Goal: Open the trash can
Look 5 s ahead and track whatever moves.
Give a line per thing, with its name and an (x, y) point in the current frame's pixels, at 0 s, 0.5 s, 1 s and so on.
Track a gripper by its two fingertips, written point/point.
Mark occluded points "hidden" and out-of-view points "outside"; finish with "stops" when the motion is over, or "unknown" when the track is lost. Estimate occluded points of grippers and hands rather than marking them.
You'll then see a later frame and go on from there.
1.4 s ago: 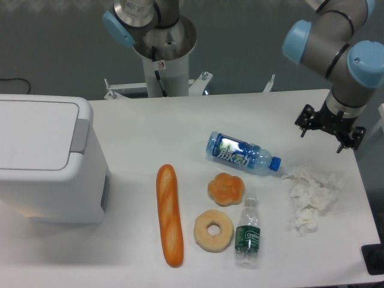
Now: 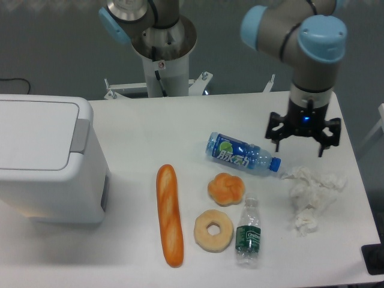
gripper: (319, 153)/(280, 148) (260, 165)/(234, 163) (194, 158)/(194, 158) (153, 158)/(153, 158) (88, 149)/(88, 149) (80, 140)/(80, 140) (86, 140)/(86, 140) (90, 140)/(90, 140) (93, 140)/(93, 140) (145, 138)/(108, 135) (216, 150)/(172, 149)

